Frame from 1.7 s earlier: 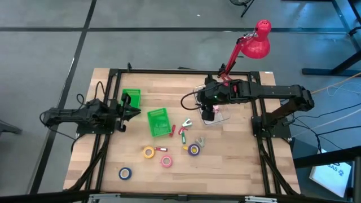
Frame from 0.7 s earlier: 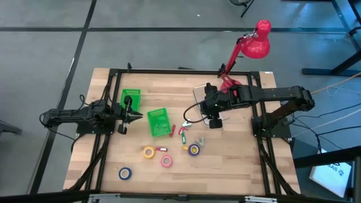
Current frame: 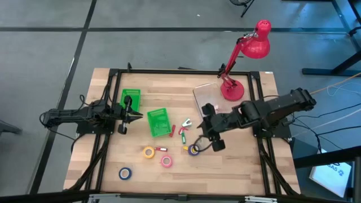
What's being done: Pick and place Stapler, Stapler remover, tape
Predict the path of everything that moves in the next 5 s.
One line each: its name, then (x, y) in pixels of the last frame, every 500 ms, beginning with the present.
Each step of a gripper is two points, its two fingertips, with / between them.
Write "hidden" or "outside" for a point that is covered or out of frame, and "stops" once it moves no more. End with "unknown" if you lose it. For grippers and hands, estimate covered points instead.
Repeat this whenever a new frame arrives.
purple tape roll: (193, 149) (193, 149) (193, 149) (193, 149) (193, 149) (194, 149) (193, 149) (187, 150) (180, 151) (171, 145) (162, 129)
robot's right gripper: (199, 136)/(197, 128) (202, 149)/(200, 141) (204, 156)/(200, 150) (206, 157)/(200, 150) (202, 156)/(197, 151) (199, 153)/(196, 149) (197, 152)/(197, 151) (191, 154)/(190, 153) (183, 157)/(182, 156) (175, 153)/(174, 151) (162, 133)/(161, 131)

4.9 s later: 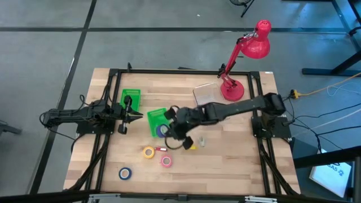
purple tape roll: (162, 131) (161, 122) (159, 116) (159, 116) (160, 117) hidden (162, 121) stops
robot's right gripper: (165, 137)/(164, 135) (158, 122)/(158, 121) (159, 120)/(158, 118) (157, 120)/(157, 118) (154, 122)/(153, 115) (154, 126)/(152, 119) (155, 141)/(152, 134) (168, 166)/(163, 159) (176, 174)/(171, 168) (172, 170)/(167, 164) (172, 167)/(168, 162)

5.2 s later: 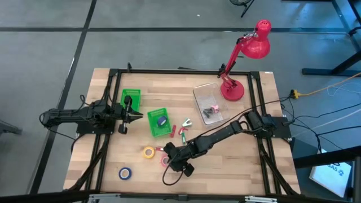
pink tape roll: (166, 161) (167, 160) (168, 160) (162, 150) (155, 140) (156, 117) (156, 116) (155, 117) (153, 117) hidden hidden
robot's right gripper: (172, 167)/(168, 162) (172, 165)/(170, 163) (174, 165)/(173, 164) (171, 162)/(170, 161) (159, 145)/(158, 143) (157, 121)/(157, 120) (157, 119)/(157, 118) (153, 121)/(153, 119) (153, 122)/(153, 118) (151, 122)/(150, 115) (151, 130)/(150, 122)

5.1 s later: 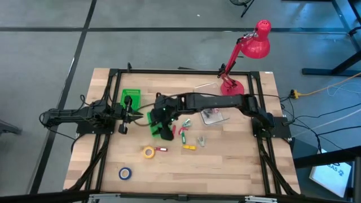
robot's right gripper: (152, 134)/(151, 126) (171, 164)/(168, 156) (188, 168)/(186, 159) (198, 155)/(197, 146) (198, 151)/(197, 142) (197, 153)/(197, 144) (192, 145)/(192, 137) (200, 149)/(200, 141) (198, 146)/(199, 138) (199, 144)/(200, 140) (199, 146)/(199, 146)

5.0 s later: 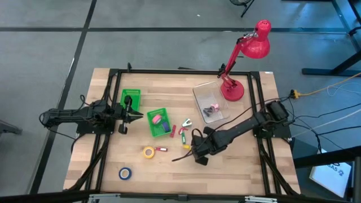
grey staple remover: hidden hidden hidden hidden hidden hidden hidden (193, 128) hidden hidden (204, 101)
robot's right gripper: (199, 146)/(199, 146) (195, 150)/(195, 150) (196, 157)/(198, 152) (193, 154)/(197, 146) (192, 148)/(194, 144) (193, 146)/(194, 145) (191, 146)/(192, 145) (196, 126)/(197, 125) (209, 101)/(209, 100) (211, 104)/(212, 102) (211, 106)/(214, 102)

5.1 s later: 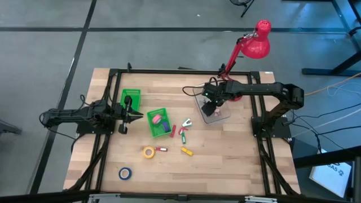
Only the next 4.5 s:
robot's right gripper: (209, 107)/(213, 103) (200, 102)/(205, 95) (193, 121)/(194, 111) (191, 132)/(187, 124) (191, 128)/(187, 120) (188, 125)/(186, 122) (187, 126)/(186, 124) (186, 125)/(186, 125) (188, 128)/(186, 124) (192, 127)/(189, 121)

